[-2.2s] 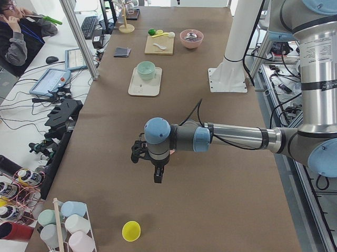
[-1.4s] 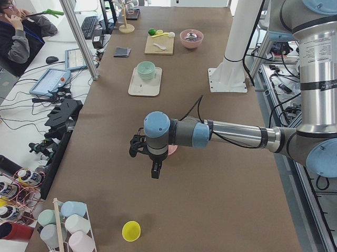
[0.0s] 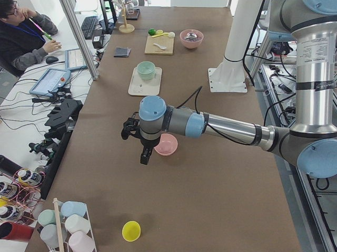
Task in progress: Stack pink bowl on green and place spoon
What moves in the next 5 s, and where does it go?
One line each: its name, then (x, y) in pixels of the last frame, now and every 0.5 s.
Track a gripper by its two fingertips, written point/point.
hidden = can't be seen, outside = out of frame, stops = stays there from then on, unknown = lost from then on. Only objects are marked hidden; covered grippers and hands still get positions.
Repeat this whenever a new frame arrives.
small pink bowl: (165, 144) (165, 144) (165, 144) (165, 144) (163, 145) (161, 145) hidden hidden (147, 80) (149, 63) (147, 61)
robot's left gripper: (146, 162)/(153, 145) (128, 156)/(138, 140) (132, 153)/(142, 138) (147, 152)/(154, 138) (153, 159)/(159, 146) (154, 157)/(157, 152) (156, 144)/(156, 143) (146, 112)/(146, 111) (146, 84)/(146, 83) (150, 68)/(150, 67) (147, 67)/(147, 66)
robot's right gripper: outside outside (167, 7)/(166, 2) (165, 17)/(166, 12) stops

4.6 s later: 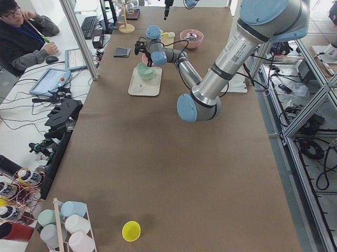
small pink bowl: (150, 58) (146, 62) (146, 64) (146, 65) stops
robot's left gripper: (150, 66)/(150, 66) (145, 68)/(146, 67) (144, 71)/(144, 71) (144, 72)/(144, 71) (144, 73)/(144, 72) (144, 73)/(144, 73) (144, 74)/(145, 72) (143, 77)/(146, 68) (141, 93)/(147, 84) (130, 135)/(139, 123) (128, 169)/(138, 153)
robot's right gripper: (165, 19)/(165, 14) (165, 19)/(165, 14) (165, 19)/(165, 14) (165, 19)/(165, 14) (165, 19)/(165, 14) (165, 19)/(165, 14) (165, 19)/(165, 14) (165, 19)/(165, 14) (161, 21)/(162, 16) (156, 29)/(159, 25) (155, 38)/(159, 34)

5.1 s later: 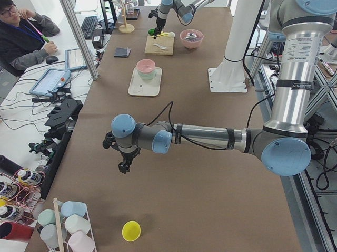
white spoon: (160, 47) (160, 47) (160, 47) (160, 47) (160, 47) (160, 47) (156, 46) (151, 46) (147, 50) (144, 60) (145, 62)
robot's left gripper: (128, 170)/(138, 154) (129, 172)/(138, 156) (129, 173)/(138, 157) (128, 172)/(138, 157) (128, 173)/(138, 157) (128, 173)/(138, 157) (128, 173)/(138, 157) (129, 174)/(138, 158) (131, 176)/(140, 160) (134, 179)/(143, 163) (135, 179)/(143, 163)
robot's right gripper: (155, 39)/(159, 35) (155, 44)/(160, 40) (156, 45)/(160, 42) (157, 45)/(159, 44) (157, 46)/(159, 44) (157, 46)/(158, 44) (154, 45)/(155, 44) (147, 44)/(148, 43) (140, 48)/(142, 47) (138, 58)/(140, 57) (143, 63)/(144, 62)

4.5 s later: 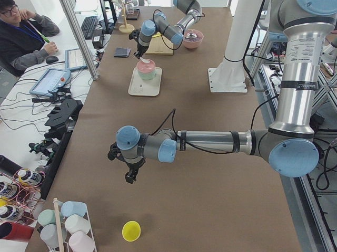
white spoon: (144, 60) (145, 62) (146, 65) stops
robot's left gripper: (134, 179)/(143, 163) (135, 179)/(143, 163) (135, 180)/(143, 163) (135, 180)/(143, 163) (141, 185)/(146, 167) (146, 185)/(151, 166) (148, 182)/(153, 164) (150, 183)/(154, 164) (150, 184)/(154, 165) (152, 188)/(155, 169) (152, 188)/(155, 170)
robot's right gripper: (138, 58)/(140, 57) (143, 63)/(144, 62) (143, 64)/(145, 62) (138, 62)/(145, 55) (136, 45)/(141, 38) (138, 22)/(140, 15) (153, 5)/outside (170, 5)/outside (172, 8)/(172, 3) (173, 8)/(173, 3) (175, 8)/(174, 4)

